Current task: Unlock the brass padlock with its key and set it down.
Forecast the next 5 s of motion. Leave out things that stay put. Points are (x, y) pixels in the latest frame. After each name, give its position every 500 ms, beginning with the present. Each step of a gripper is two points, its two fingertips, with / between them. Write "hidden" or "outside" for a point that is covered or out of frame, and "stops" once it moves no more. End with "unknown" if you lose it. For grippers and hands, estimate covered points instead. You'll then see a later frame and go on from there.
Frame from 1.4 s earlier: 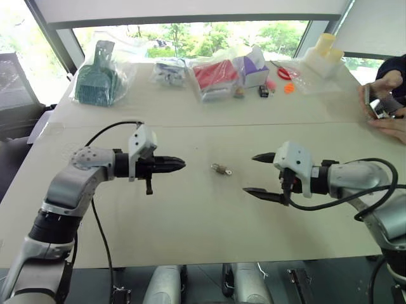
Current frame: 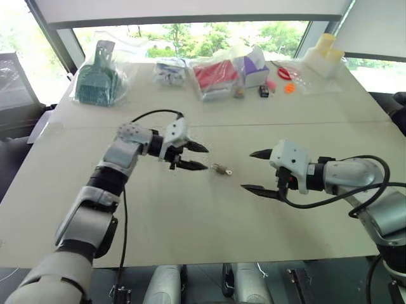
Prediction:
brass padlock: (219, 168) (219, 168) (220, 169) (219, 168) (201, 161) (203, 160) (204, 161) (204, 158) stops
small silver key: (228, 172) (228, 172) (228, 172) (227, 170) (210, 160) (212, 159) (213, 161) (214, 158) (215, 157) hidden hidden
left gripper: (209, 151)/(208, 168) (219, 157)/(216, 181) (225, 160)/(222, 182) (220, 165)/(221, 173) (202, 156)/(202, 165) (203, 155)/(205, 165) (205, 156)/(205, 166) (206, 153)/(205, 164) stops
right gripper: (249, 155)/(240, 186) (255, 159)/(243, 189) (257, 163)/(244, 193) (251, 158)/(240, 188) (225, 143)/(219, 172) (213, 155)/(213, 162) (211, 159)/(211, 161) (216, 155)/(218, 162) (204, 145)/(208, 166) (202, 152)/(205, 162) (202, 154)/(205, 161)

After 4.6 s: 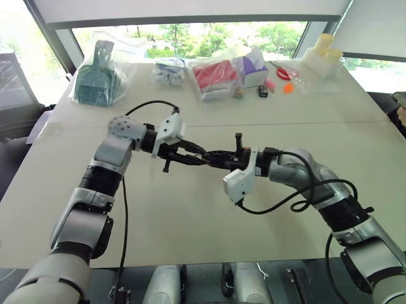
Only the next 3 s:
brass padlock: (204, 156) (205, 157) (205, 157) (206, 157) (205, 157) (208, 163) (210, 171)
left gripper: (206, 152)/(206, 163) (205, 154)/(205, 162) (203, 156)/(203, 162) (201, 158)/(200, 161) (199, 156)/(198, 158) (183, 160)/(183, 162) (178, 167)/(178, 170)
right gripper: (202, 155)/(205, 161) (202, 154)/(205, 161) (203, 154)/(205, 160) (203, 153)/(206, 160) (204, 153)/(207, 160) (206, 158)/(209, 168) (208, 158)/(213, 181)

